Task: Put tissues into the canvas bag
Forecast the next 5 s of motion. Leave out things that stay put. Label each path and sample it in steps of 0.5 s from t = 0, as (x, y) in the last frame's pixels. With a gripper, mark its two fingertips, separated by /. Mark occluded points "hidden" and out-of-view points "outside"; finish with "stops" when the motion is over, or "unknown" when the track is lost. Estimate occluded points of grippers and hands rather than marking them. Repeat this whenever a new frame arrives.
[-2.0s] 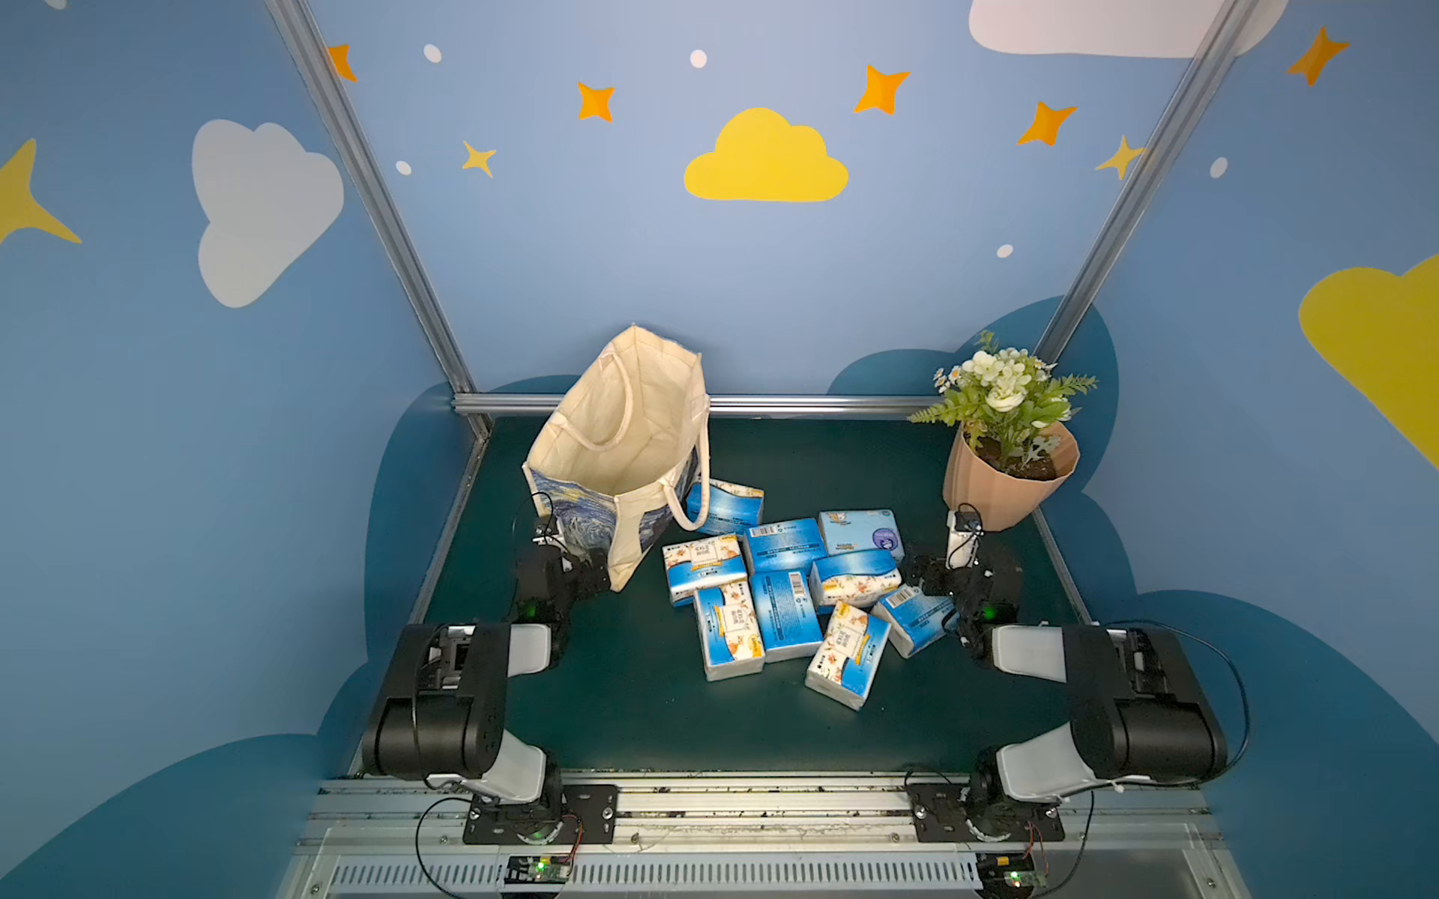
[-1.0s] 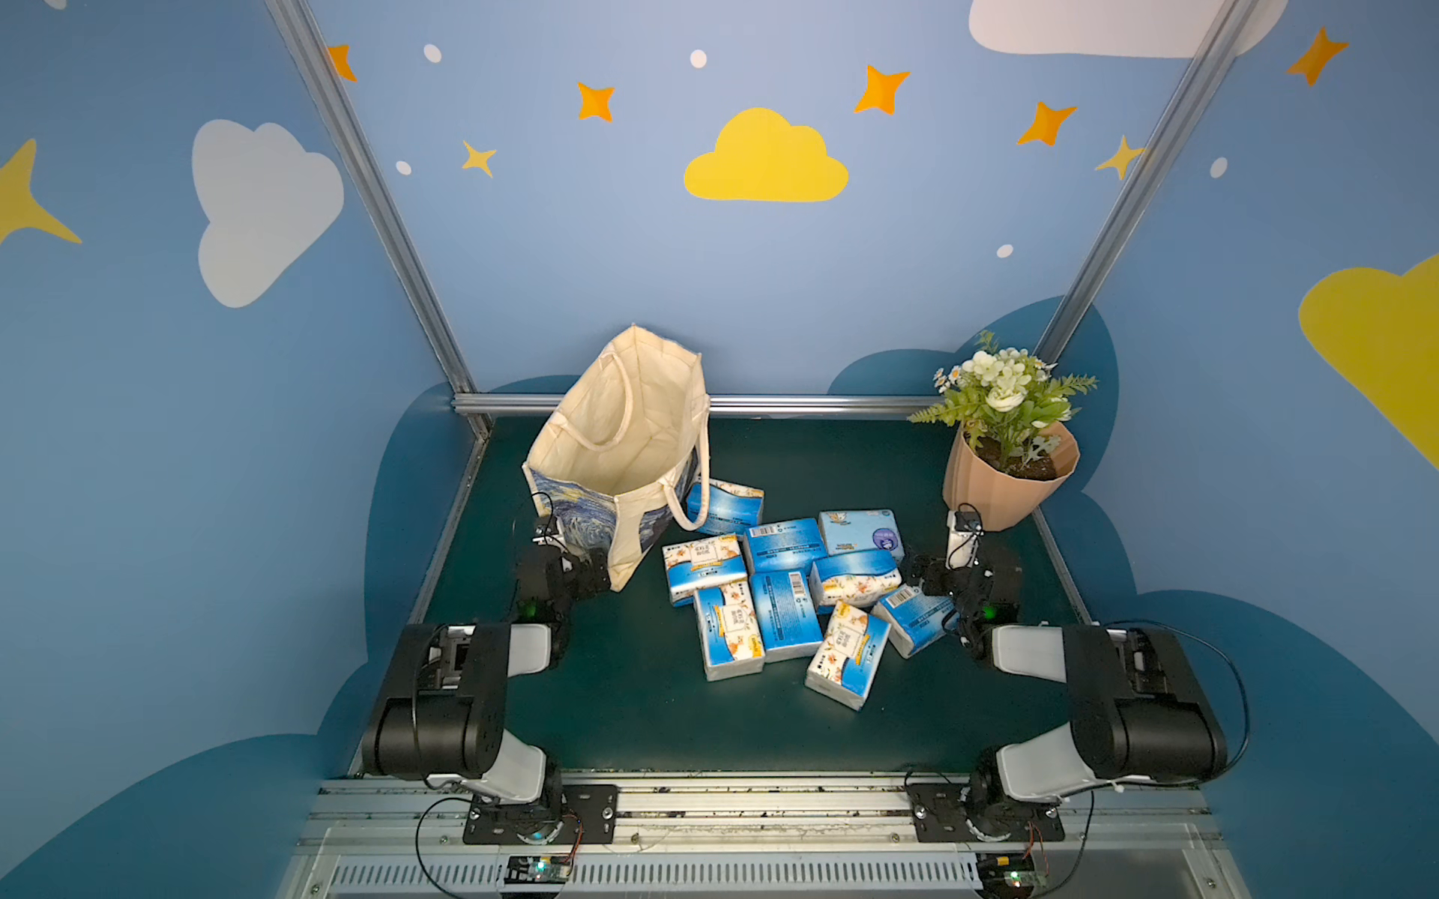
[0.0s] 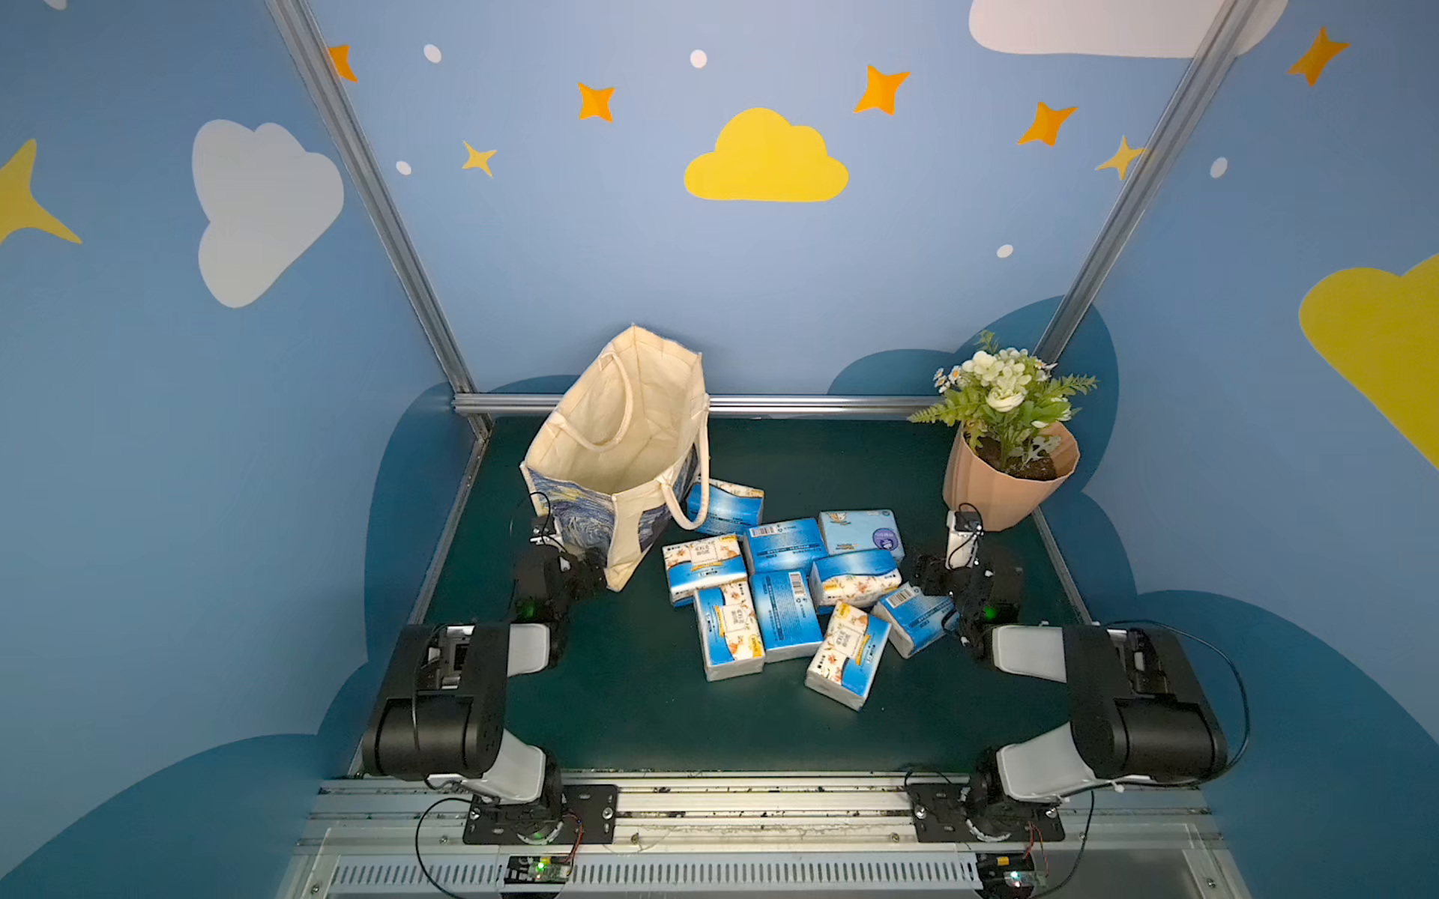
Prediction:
left gripper: (596, 555)/(603, 584) (531, 479)/(555, 517) (510, 411)/(533, 451) (520, 389)/(537, 426) (542, 384)/(560, 414) (562, 393)/(567, 407) (573, 402)/(576, 411) (571, 391)/(574, 400) (579, 384)/(581, 393) (593, 382)/(595, 391) (595, 382)/(597, 391)
right gripper: (911, 584)/(917, 560) (944, 530)/(951, 494) (927, 521)/(936, 483) (883, 523)/(903, 495) (836, 508)/(857, 479) (830, 535)/(850, 499) (789, 537)/(805, 506) (752, 515)/(766, 489) (733, 513)/(745, 487) stops

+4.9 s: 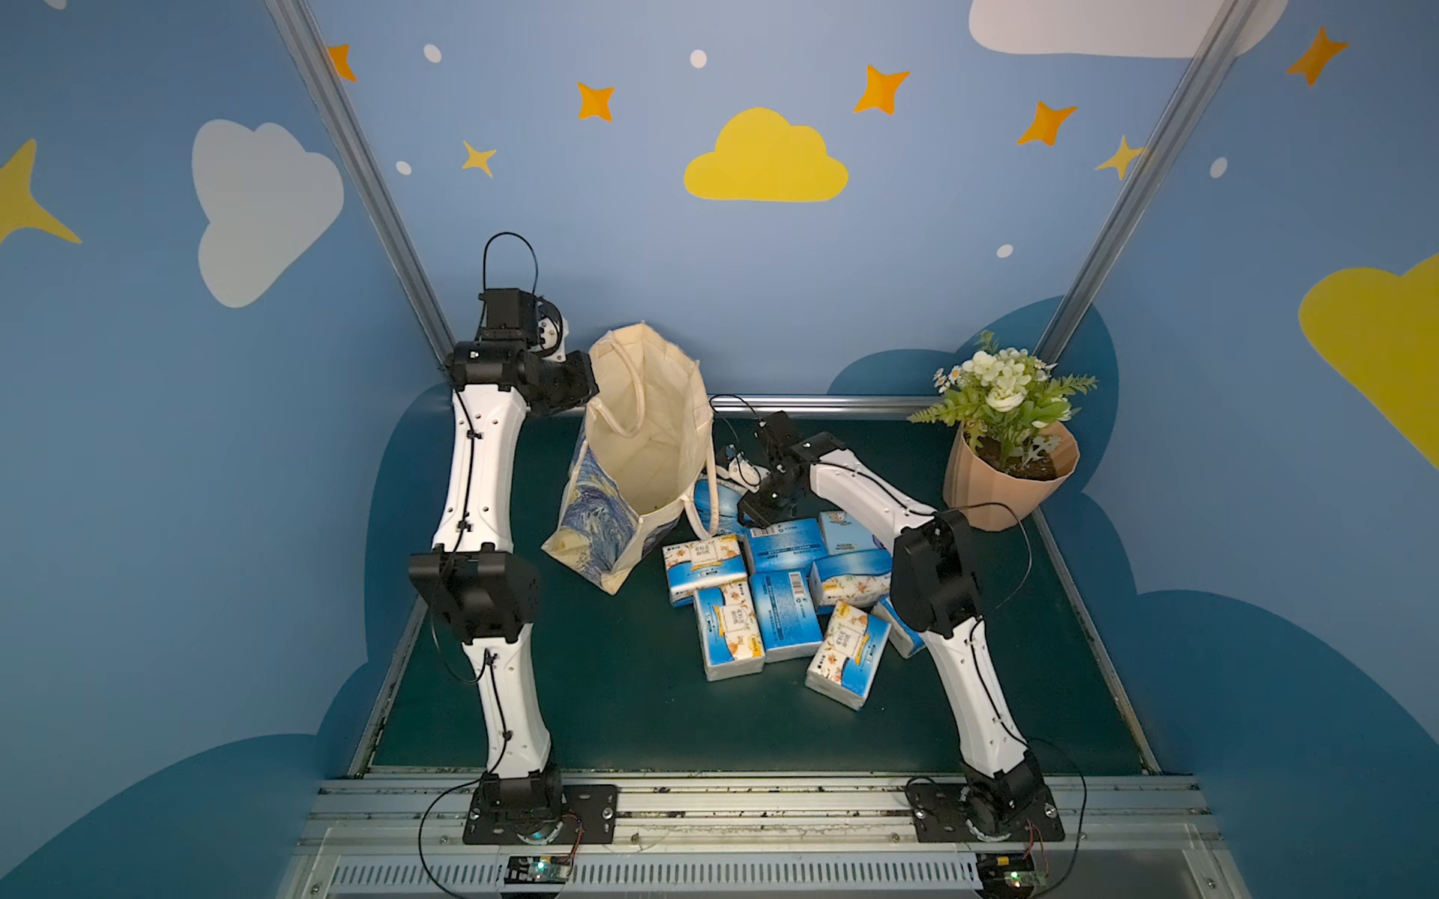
blue and white tissue pack: (726, 508) (733, 506) (761, 460) (751, 376) (686, 380) (669, 388) (671, 403) (681, 410) (708, 460) (697, 451) (684, 464)
left gripper: (594, 382)/(596, 391) (600, 382)/(603, 391) (606, 386)/(608, 395) (621, 389)/(623, 398) (635, 397)/(637, 406) (630, 402)/(633, 411) (623, 409)/(625, 418) (626, 404)/(628, 413) (636, 396)/(638, 405) (634, 399)/(637, 408) (627, 403)/(629, 412)
right gripper: (737, 521)/(744, 492) (751, 521)/(755, 492) (777, 482)/(785, 454) (765, 410)/(781, 389) (700, 412)/(722, 393) (682, 417)/(705, 399) (684, 434)/(706, 414) (695, 437)/(714, 416) (721, 480)/(735, 454) (710, 471)/(726, 446) (695, 480)/(711, 455)

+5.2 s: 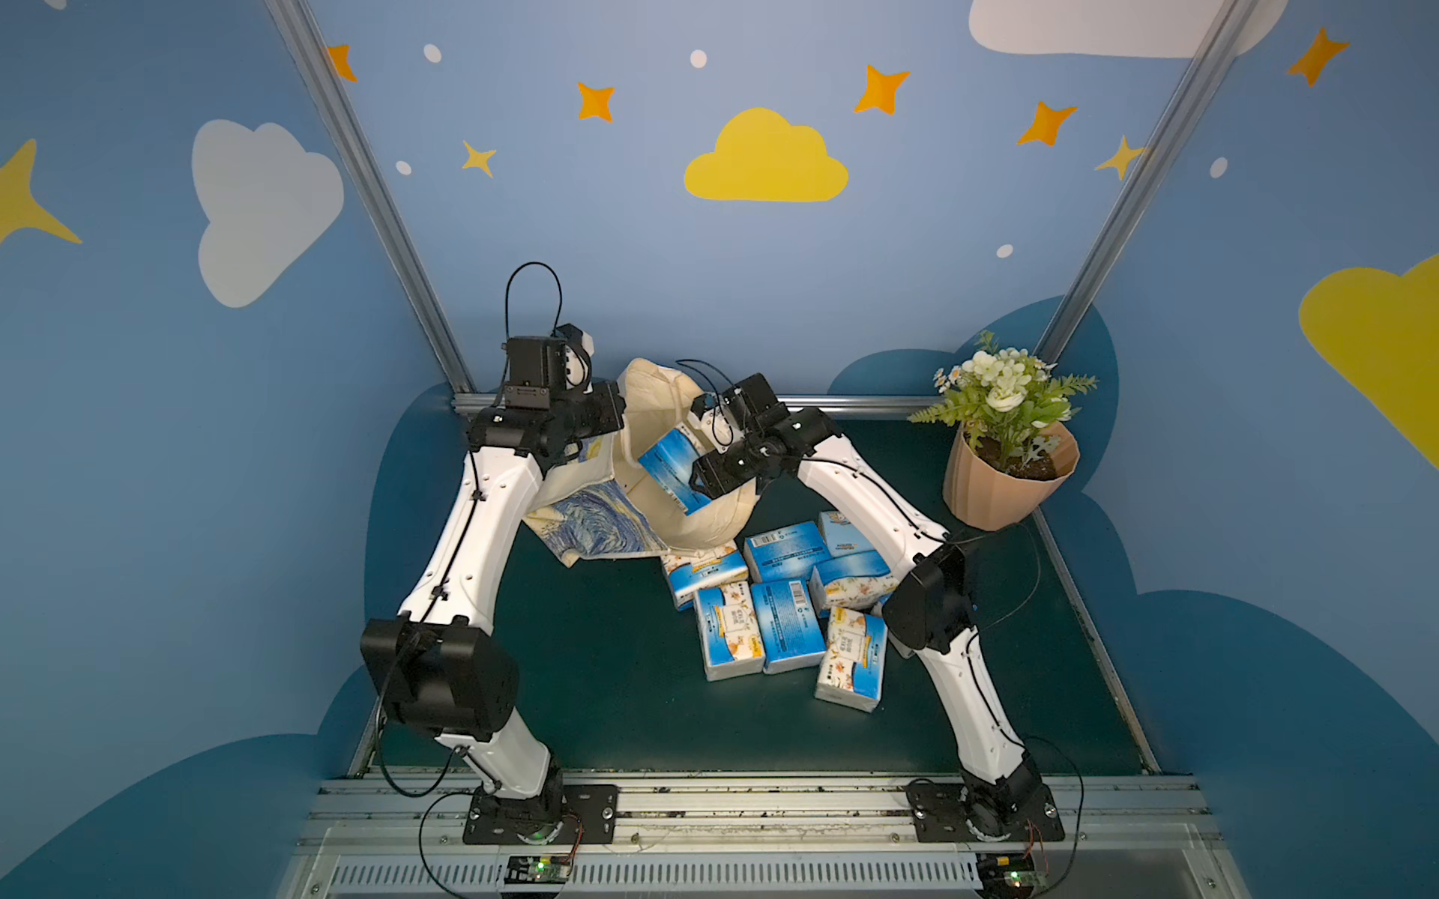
blue and white tissue pack: (679, 472) (668, 501) (668, 501) (668, 501) (668, 501) (670, 501) (670, 501) (668, 501) (667, 502) (661, 502) (654, 499)
pale blue tissue pack: (861, 537) (861, 537) (861, 537) (861, 537) (861, 537) (861, 537) (858, 532) (848, 514) stops
right gripper: (688, 485)/(704, 461) (740, 472)/(755, 445) (832, 521)/(845, 492) (861, 579)/(870, 542) (875, 607)/(891, 567) (873, 601)/(890, 563) (847, 578)/(869, 541) (838, 546)/(862, 523) (836, 544)/(864, 529) (834, 554)/(871, 553) (829, 561)/(878, 573)

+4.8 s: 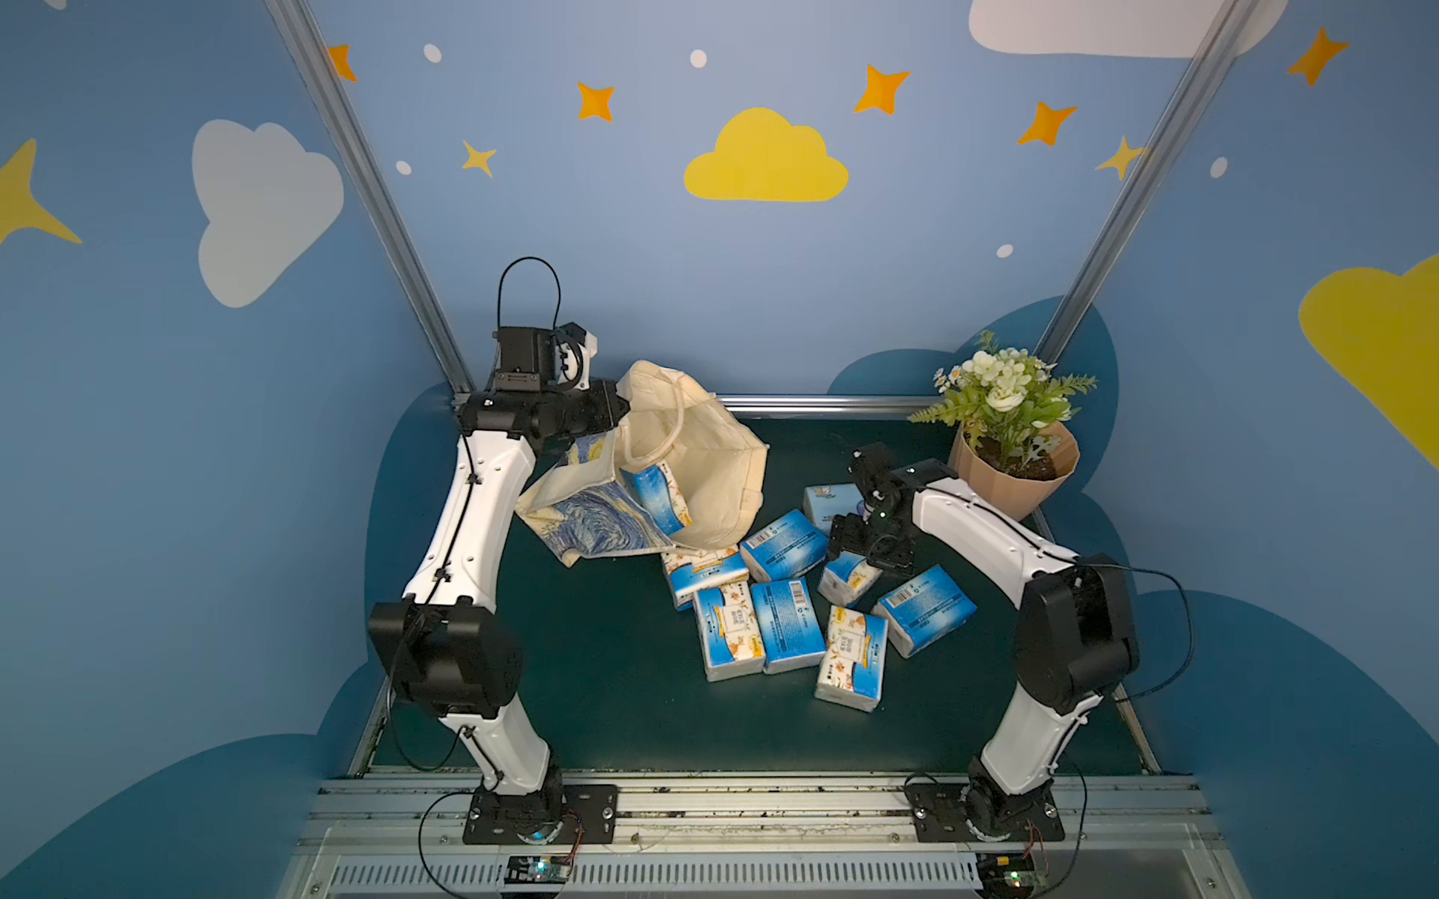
blue and white tissue pack: (854, 571) (852, 575) (857, 559) (863, 543) (839, 479) (747, 456) (719, 460) (718, 461) (714, 478) stops
right gripper: (830, 560)/(877, 566) (827, 564)/(879, 582) (835, 550)/(882, 564) (843, 536)/(884, 546) (822, 493)/(855, 481) (735, 470)/(763, 451) (710, 472)/(733, 451) (722, 466)/(742, 444) (780, 460)/(783, 430) (851, 529)/(857, 497) (884, 600)/(899, 564)

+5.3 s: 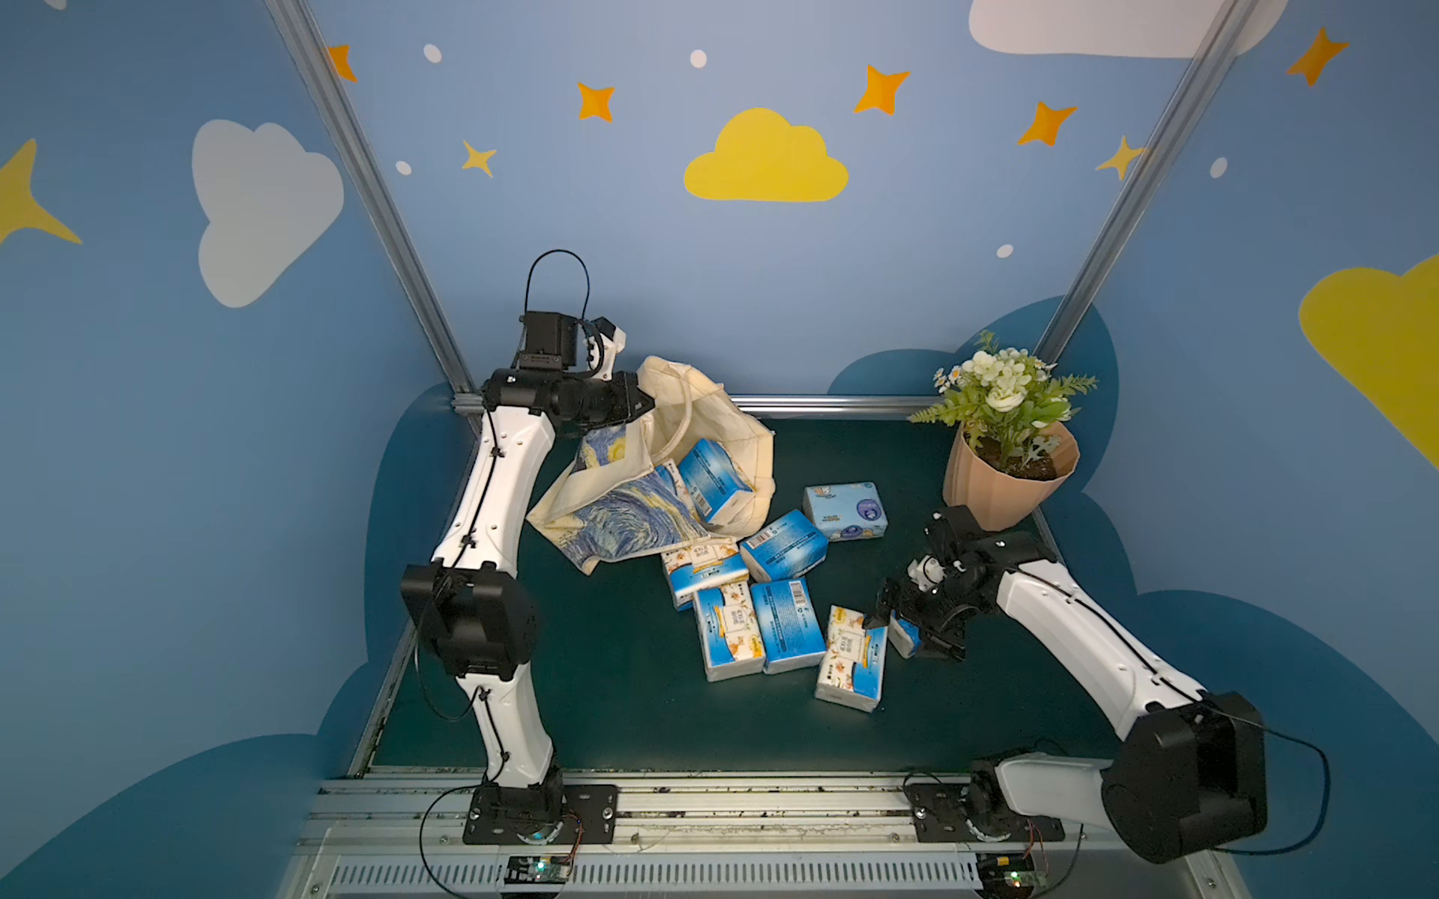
blue and white tissue pack: (852, 659) (852, 659) (851, 654) (851, 652) (855, 626) (815, 525) (770, 473) (740, 477) (717, 481) stops
right gripper: (868, 627)/(888, 587) (827, 659)/(877, 652) (820, 657)/(880, 650) (817, 657)/(880, 648) (832, 632)/(885, 627) (806, 535)/(844, 531) (772, 479)/(800, 468) (755, 471)/(776, 454) (743, 466)/(758, 445) (749, 469)/(760, 454) (754, 473)/(762, 462)

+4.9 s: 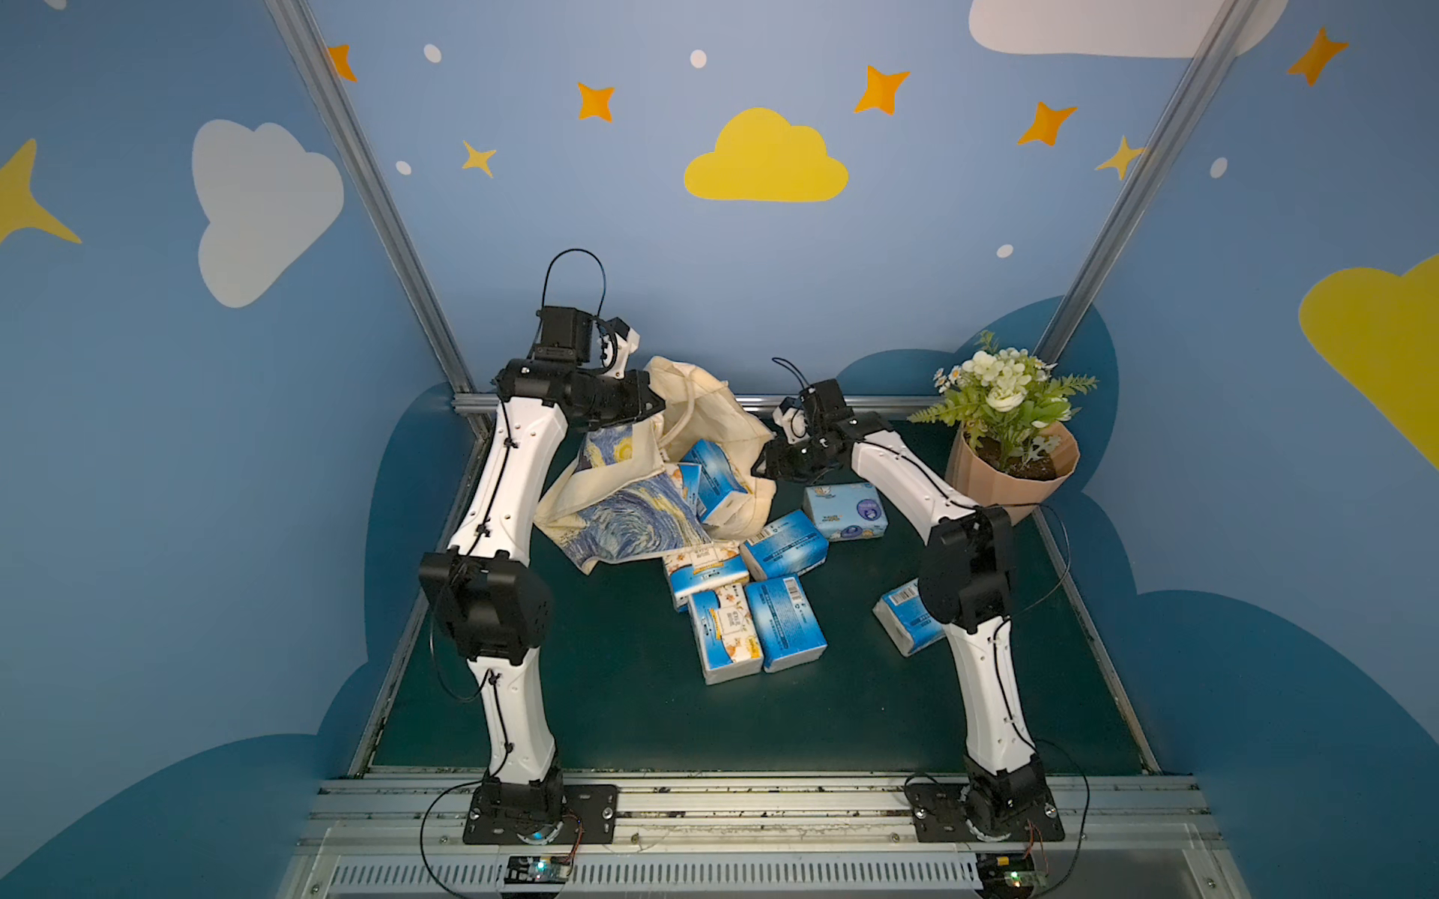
canvas tote bag: (661, 470) (659, 462) (687, 446) (690, 467) stops
left gripper: (663, 400)/(666, 409) (653, 397)/(655, 406) (641, 389)/(643, 398) (649, 396)/(652, 408) (637, 378)/(643, 405) stops
right gripper: (753, 472)/(762, 461) (753, 460)/(760, 451) (749, 401)/(756, 394) (773, 436)/(777, 423) (794, 465)/(796, 434) (828, 596)/(828, 560) (802, 633)/(804, 597) (778, 643)/(798, 611) (767, 641)/(807, 623) stops

